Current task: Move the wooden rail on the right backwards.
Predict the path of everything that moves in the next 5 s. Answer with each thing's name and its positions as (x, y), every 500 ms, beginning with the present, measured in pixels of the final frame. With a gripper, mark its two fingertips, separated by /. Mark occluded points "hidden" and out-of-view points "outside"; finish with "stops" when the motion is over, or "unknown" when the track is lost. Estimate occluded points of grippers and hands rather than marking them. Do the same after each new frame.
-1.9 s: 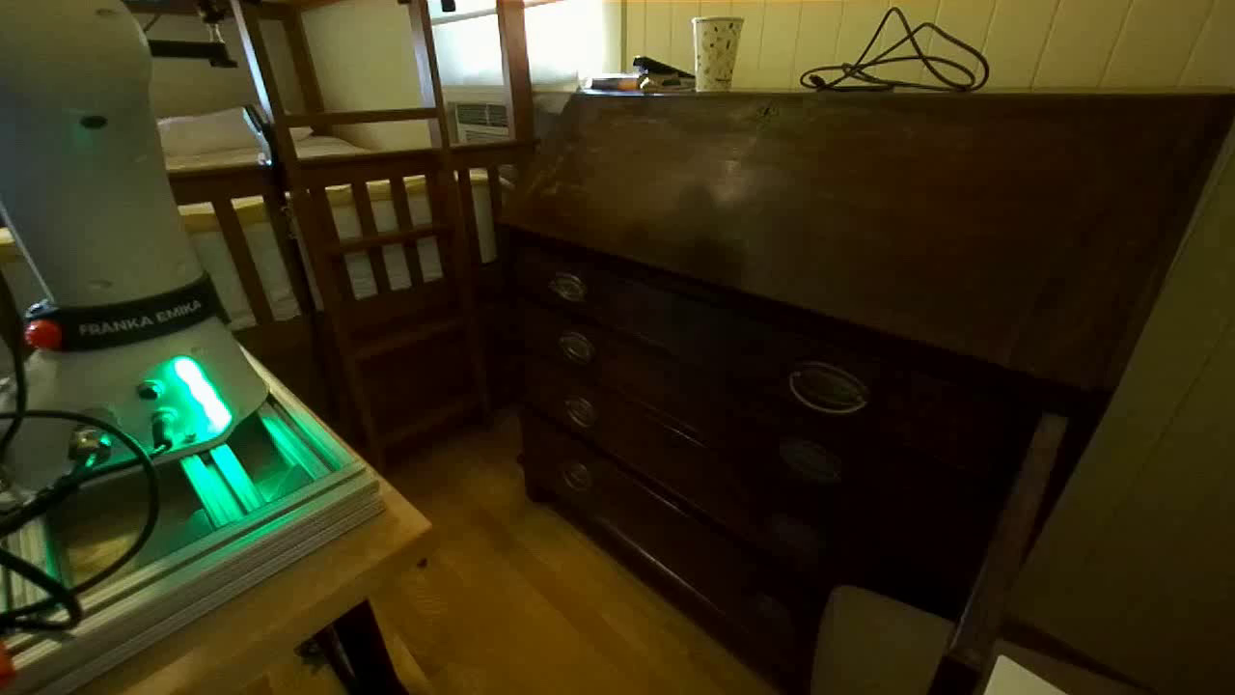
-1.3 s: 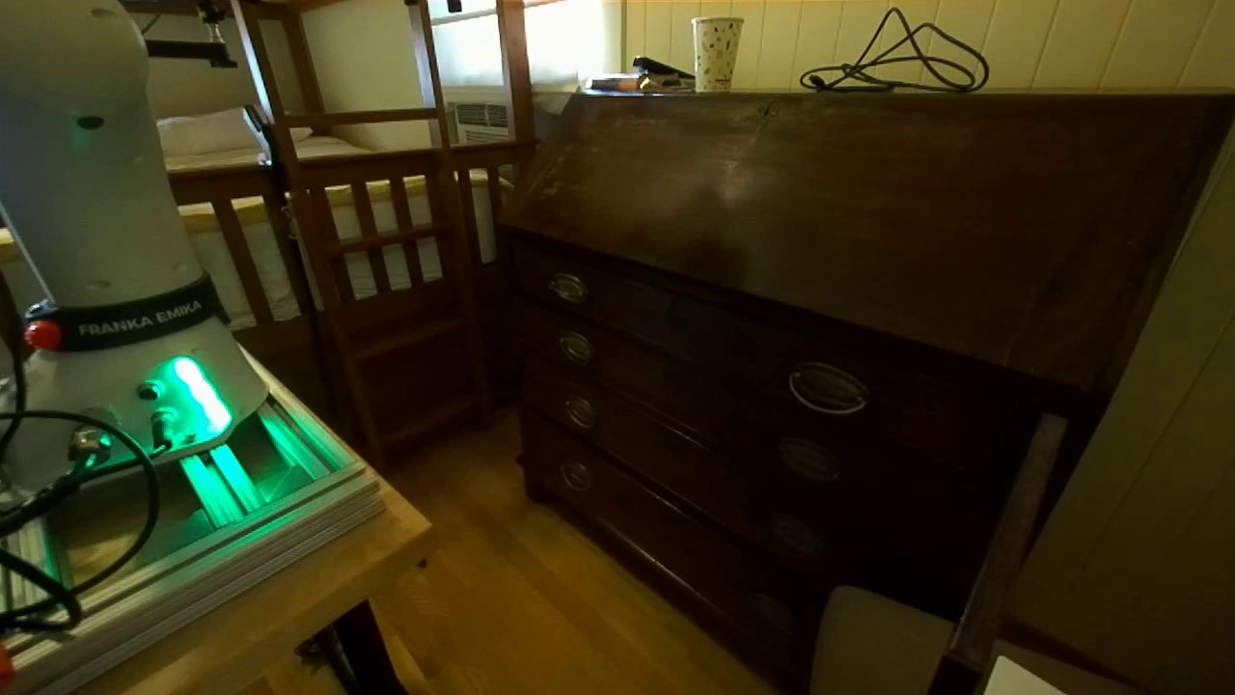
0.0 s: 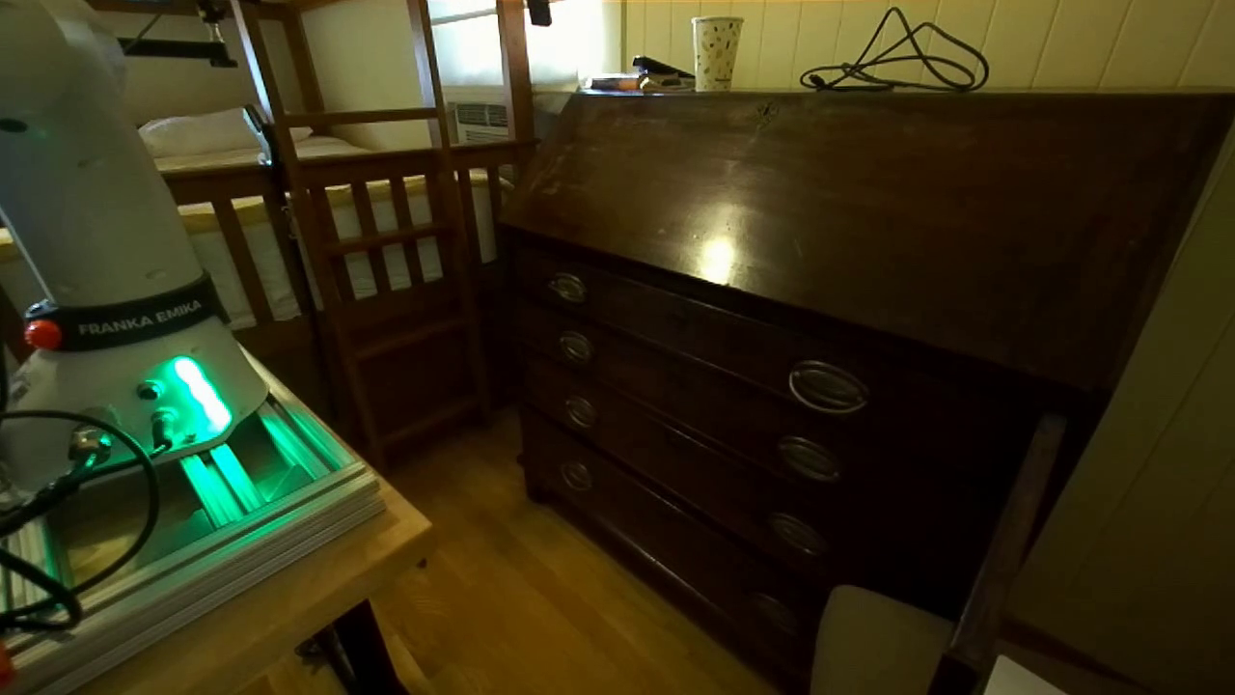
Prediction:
black robot gripper: (540, 25)/(469, 0) (546, 33)/(492, 5) (596, 91)/(629, 81) (634, 105)/(692, 96) (673, 118)/(755, 111) (714, 136)/(823, 132) (798, 210)/(946, 231) (865, 266)/(1043, 304) (911, 302)/(1110, 349) (959, 342)/(1180, 399) (947, 428)/(1141, 497)

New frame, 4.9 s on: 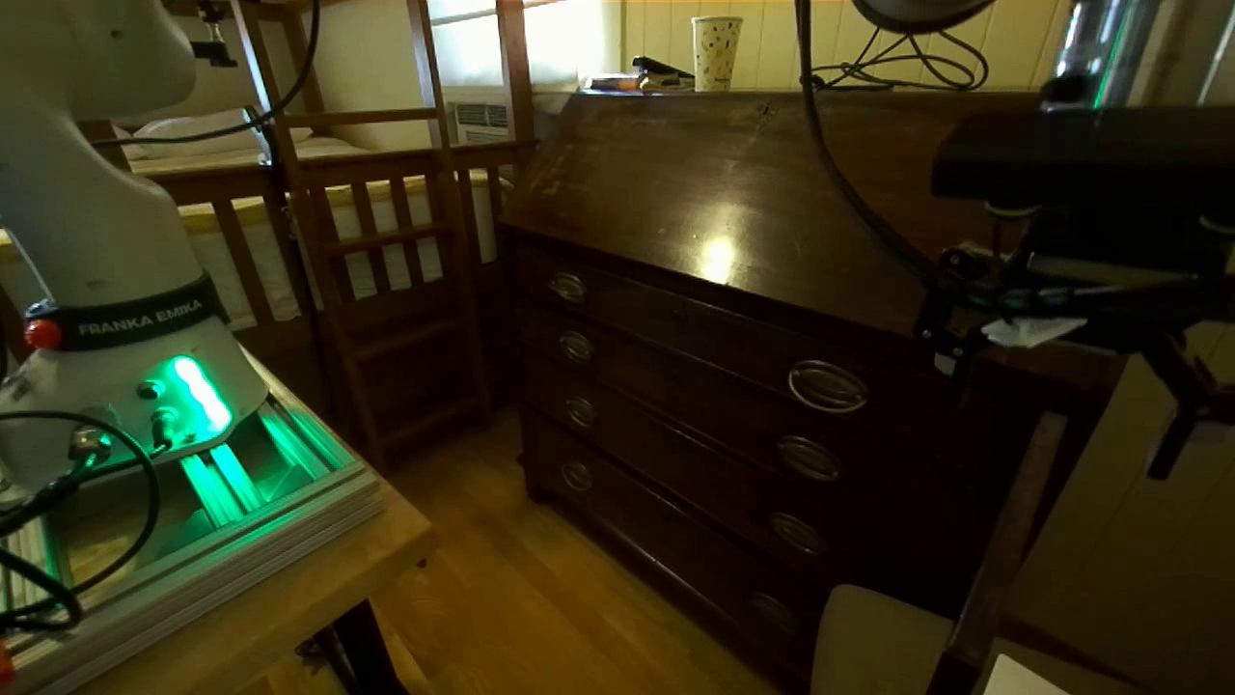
black robot gripper: (953, 409)/(1156, 477) (929, 478)/(1101, 552) (916, 558)/(1074, 639) (933, 612)/(1051, 676) (949, 617)/(1034, 663) (962, 611)/(1018, 641) (977, 591)/(1029, 613) (995, 547)/(1077, 578) (1012, 504)/(1126, 542) (1030, 494)/(1165, 538) (1049, 522)/(1193, 571)

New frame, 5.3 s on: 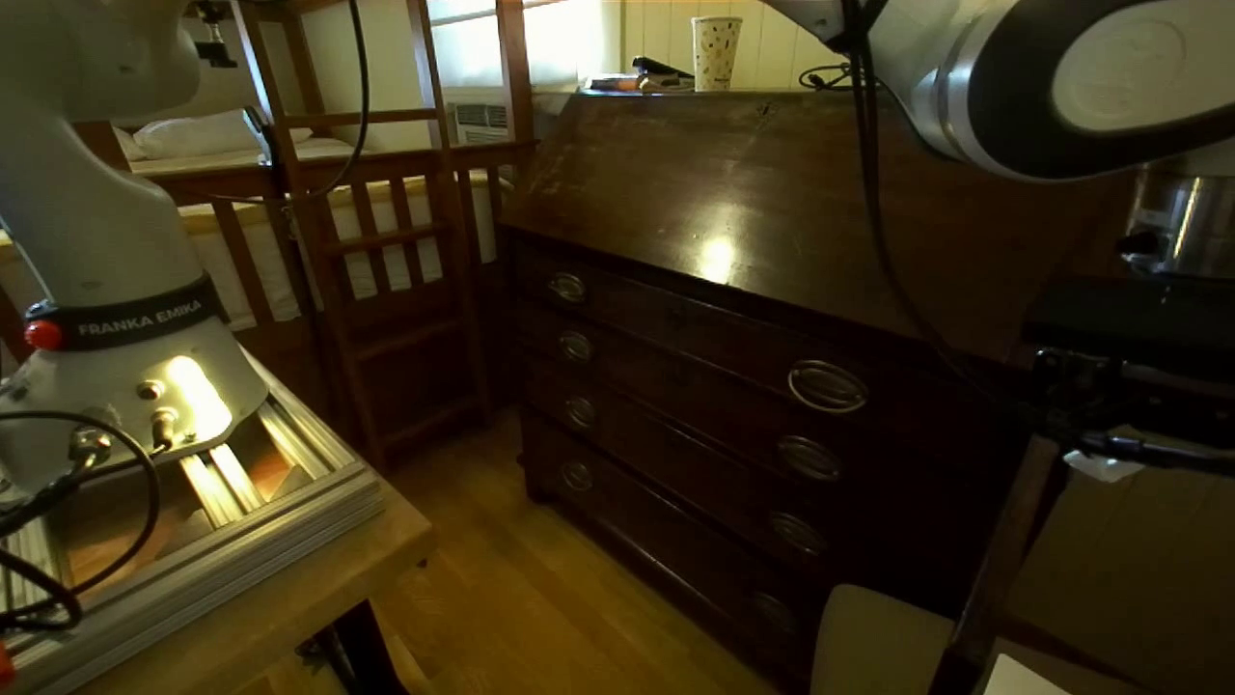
black robot gripper: (1061, 541)/(1212, 593) (1009, 525)/(1136, 568) (958, 518)/(1068, 557) (924, 568)/(1043, 637) (907, 610)/(1032, 693) (926, 620)/(1044, 693) (926, 635)/(1029, 693) (926, 670)/(1003, 693) (935, 686)/(991, 693) (949, 692)/(986, 693) (951, 693)/(976, 693)

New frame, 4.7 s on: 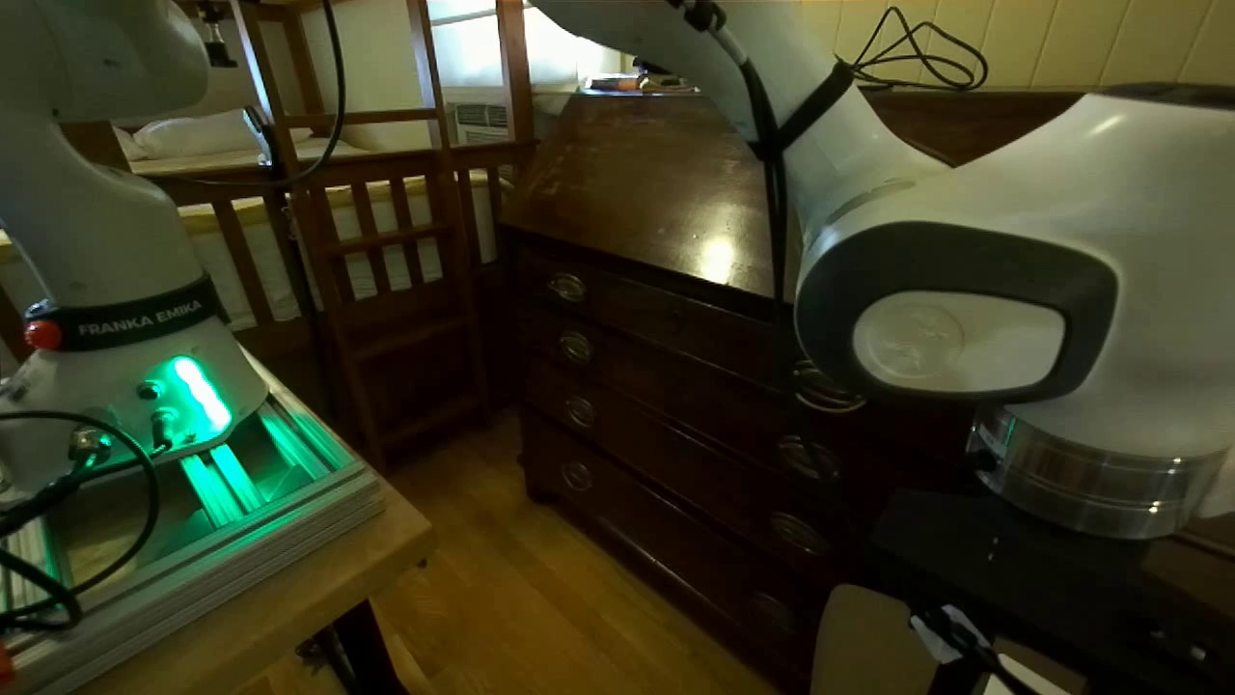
black robot gripper: (955, 693)/(984, 693) (947, 693)/(970, 693) (942, 691)/(962, 693) (939, 685)/(958, 693) (935, 682)/(955, 692) (934, 675)/(953, 684) (939, 649)/(959, 658) (941, 593)/(961, 601) (949, 596)/(969, 604) (965, 664)/(986, 673) (926, 675)/(947, 685)

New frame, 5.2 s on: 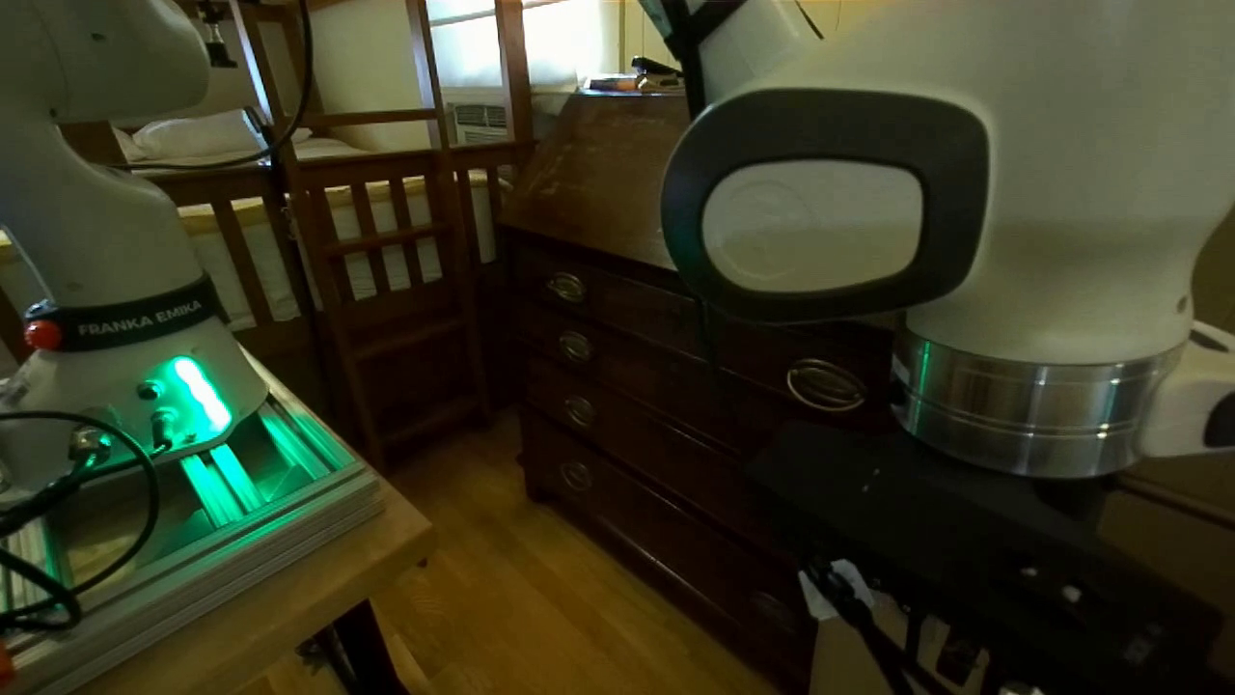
wooden pull-out rail: (1007, 539) (1007, 539) (1007, 539) (1007, 539) (1007, 539) (1007, 536) (1009, 527) (1016, 511) stops
black robot gripper: (901, 674)/(922, 683) (891, 643)/(912, 653) (884, 620)/(905, 629) (921, 620)/(941, 629) (941, 637)/(960, 646) (947, 638)/(967, 648) (952, 610)/(971, 620) (957, 542)/(975, 551) (956, 491)/(974, 499) (974, 515)/(993, 524) (996, 550)/(1015, 561)

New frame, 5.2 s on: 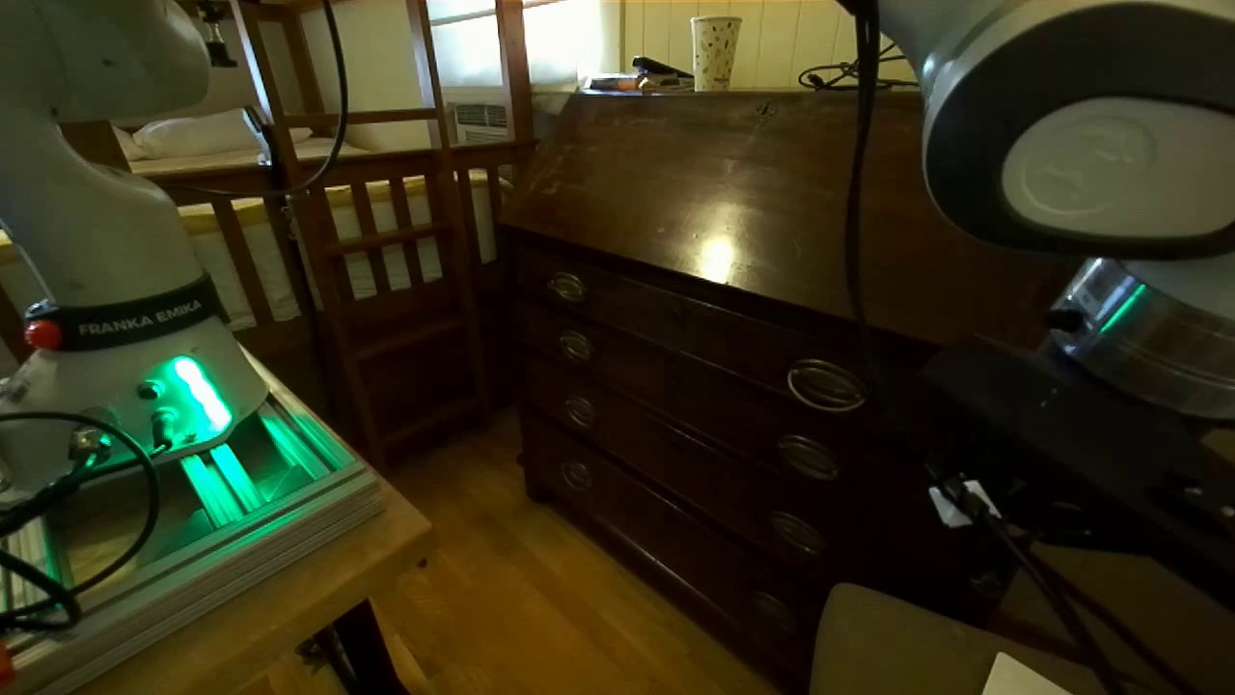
wooden pull-out rail: (1017, 506) (1017, 506) hidden hidden (1017, 506) (1021, 492) (1029, 474) (1036, 462) stops
black robot gripper: (1005, 566)/(1025, 577) (1028, 608)/(1048, 619) (974, 628)/(993, 640) (958, 619)/(977, 631) (969, 581)/(988, 591) (981, 557)/(999, 566) (999, 521)/(1017, 531) (1014, 491)/(1030, 500) (1024, 470)/(1040, 478) (1032, 475)/(1048, 483) outside

